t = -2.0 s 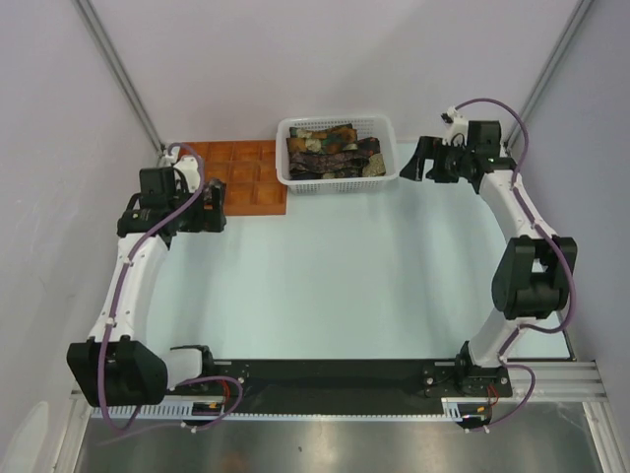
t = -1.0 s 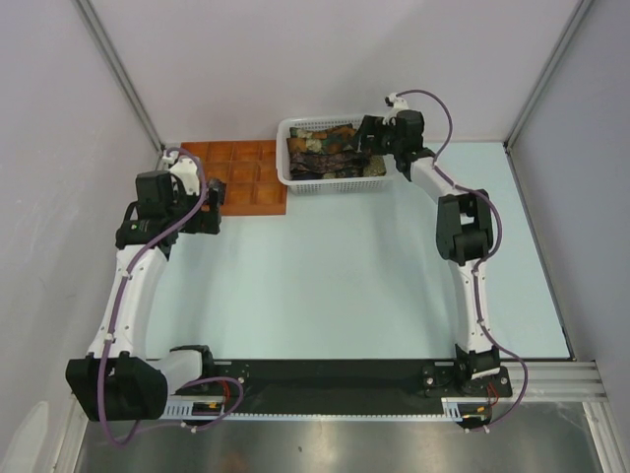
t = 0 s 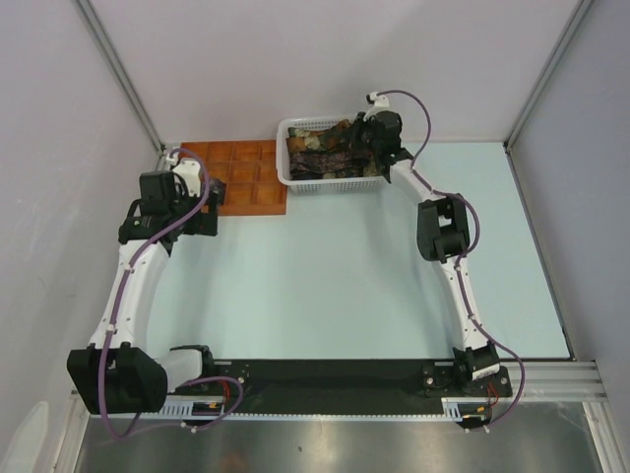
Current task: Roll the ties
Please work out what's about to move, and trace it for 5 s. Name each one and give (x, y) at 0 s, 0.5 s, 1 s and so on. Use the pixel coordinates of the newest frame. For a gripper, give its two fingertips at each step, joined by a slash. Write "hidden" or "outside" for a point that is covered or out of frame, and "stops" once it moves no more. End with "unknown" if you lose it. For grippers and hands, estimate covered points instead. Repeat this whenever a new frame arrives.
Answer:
orange and green patterned tie: (323, 138) (331, 103) (399, 92) (476, 146) (347, 195) (393, 258) (405, 264) (405, 264) (402, 265) (366, 268) (358, 268)
robot's left gripper: (179, 218)/(215, 222) (185, 202)/(220, 204) (202, 192)/(234, 195) (211, 197)/(242, 201) (213, 216)/(243, 224) (251, 235)/(270, 254) (299, 222)/(308, 245) (313, 232)/(314, 242) (294, 257)/(294, 257) (222, 277)/(222, 277) (220, 279)/(220, 279)
robot's right gripper: (343, 132)/(343, 132) (325, 62)/(325, 62) (468, 40)/(468, 40) (470, 104)/(470, 104) (401, 158)/(401, 158) (419, 234)/(419, 234) (443, 238)/(443, 238) (445, 236)/(445, 236) (444, 241)/(444, 241) (399, 244)/(414, 228) (421, 270)/(435, 248)

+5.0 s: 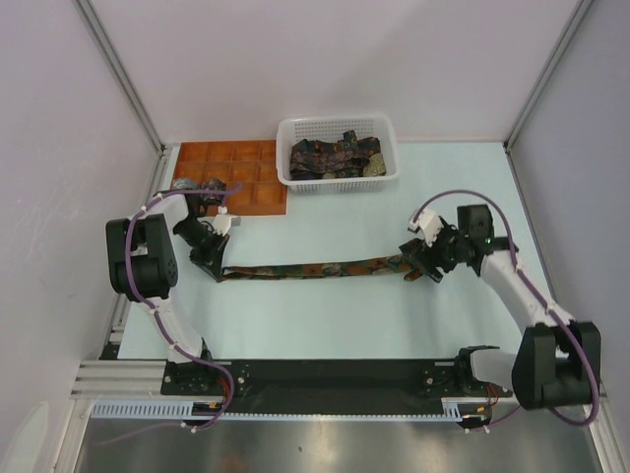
orange and green patterned tie: (358, 268) (353, 263) (360, 265) (372, 291) (361, 276) (369, 271) (372, 271) (372, 271) (366, 271) stops
robot's left gripper: (220, 279)/(220, 279) (221, 277)/(221, 277) (229, 280)/(229, 280) (223, 295)/(223, 295) (205, 263)/(220, 268) (228, 256)/(240, 276) (226, 256)/(230, 282) (231, 252)/(231, 256) (221, 274)/(221, 276) (243, 228)/(251, 257) (308, 251)/(309, 281)
robot's right gripper: (421, 270)/(435, 248) (419, 262)/(428, 247) (466, 246)/(466, 246) (432, 275)/(432, 274) (438, 258)/(441, 239) (464, 249)/(476, 233) (419, 248)/(428, 235) (402, 245)/(410, 236) (394, 248)/(400, 241) (387, 247)/(392, 242) (381, 250)/(386, 247)

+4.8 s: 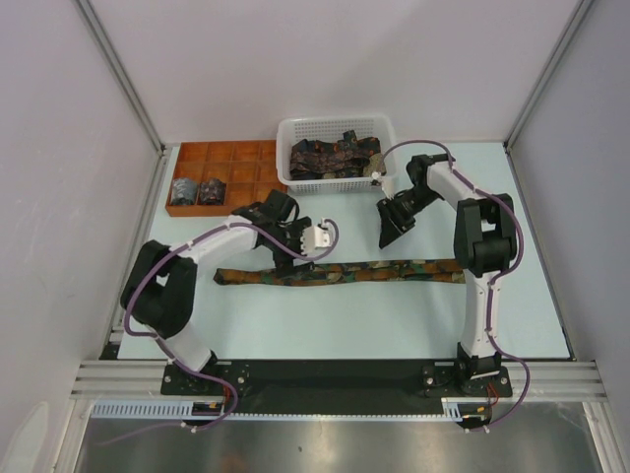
orange and green patterned tie: (366, 271) (366, 271) (370, 271) (370, 271) (370, 271) (365, 272) (381, 268) (398, 264) stops
robot's left gripper: (297, 248)/(299, 277) (319, 262)/(318, 291) (326, 268)/(326, 280) (327, 261)/(326, 290) (296, 199)/(310, 230) (268, 189)/(294, 214) (243, 194)/(272, 208) (229, 243)/(255, 247) (238, 272)/(257, 266) (245, 275)/(257, 269) (250, 274)/(258, 269)
robot's right gripper: (381, 247)/(385, 244) (385, 254)/(391, 252) (404, 248)/(412, 246) (473, 258)/(489, 259) (477, 269)/(496, 268) (472, 267)/(484, 267) (487, 260)/(487, 260) (497, 237)/(516, 234) (421, 200)/(442, 186) (344, 253)/(350, 227) (331, 276)/(330, 249)

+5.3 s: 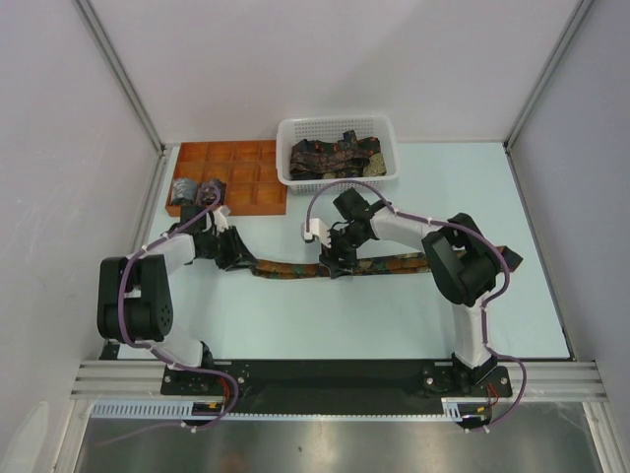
robot's left gripper: (253, 265)/(257, 262) (255, 254)/(257, 253) (253, 245)/(259, 242) (246, 252)/(252, 248) (247, 252)/(249, 251) (252, 256)/(255, 254) (250, 253)/(256, 250) (258, 249)/(263, 248) (267, 259)/(270, 257) (267, 263)/(271, 261) (267, 264)/(270, 262)
robot's right gripper: (332, 277)/(331, 259) (330, 263)/(331, 253) (329, 265)/(330, 250) (325, 268)/(326, 255) (323, 268)/(324, 253) (311, 227)/(313, 226) (297, 259)/(298, 259) (289, 260)/(290, 259) (284, 256)/(287, 256) (276, 250)/(281, 250) (269, 253)/(274, 252)

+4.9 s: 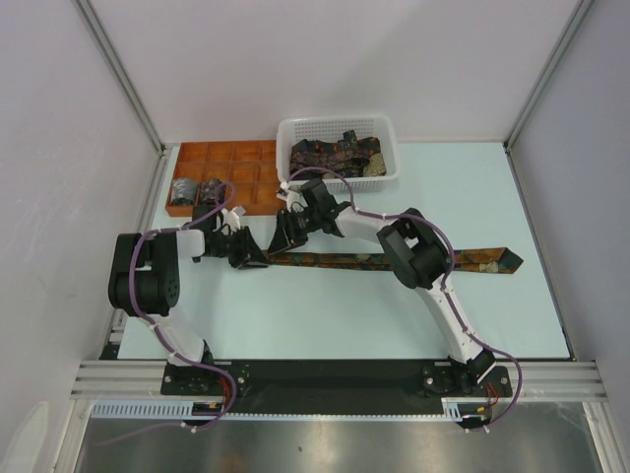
robot's left gripper: (267, 264)/(270, 262) (266, 266)/(270, 264) (266, 267)/(269, 265) (244, 255)/(258, 256) (247, 232)/(254, 256) (260, 247)/(261, 268) (259, 248)/(259, 265) (261, 256)/(261, 264) (274, 255)/(274, 263) stops
robot's right gripper: (269, 252)/(274, 252) (265, 251)/(270, 250) (263, 252)/(265, 251) (265, 251)/(265, 251) (270, 256)/(270, 256) (272, 257)/(272, 257) (273, 257)/(273, 257) (273, 257)/(273, 257) (275, 257)/(275, 257) (284, 253)/(285, 253) (281, 251)/(282, 252)

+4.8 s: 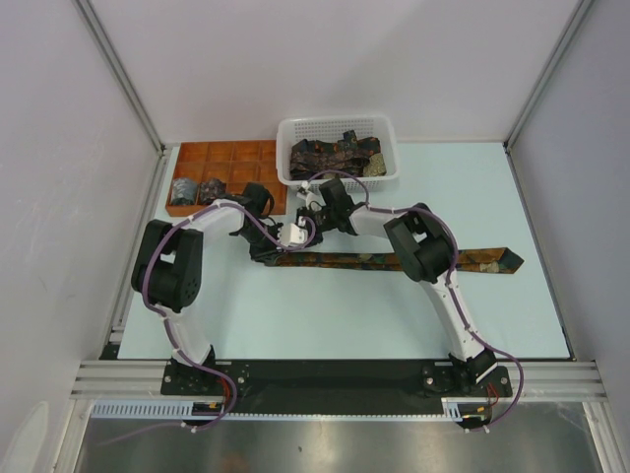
robot's left gripper: (274, 258)/(274, 264) (274, 257)/(274, 264) (274, 257)/(274, 265) (273, 255)/(273, 267) (263, 250)/(265, 269) (269, 256)/(269, 264) (276, 255)/(276, 263) stops

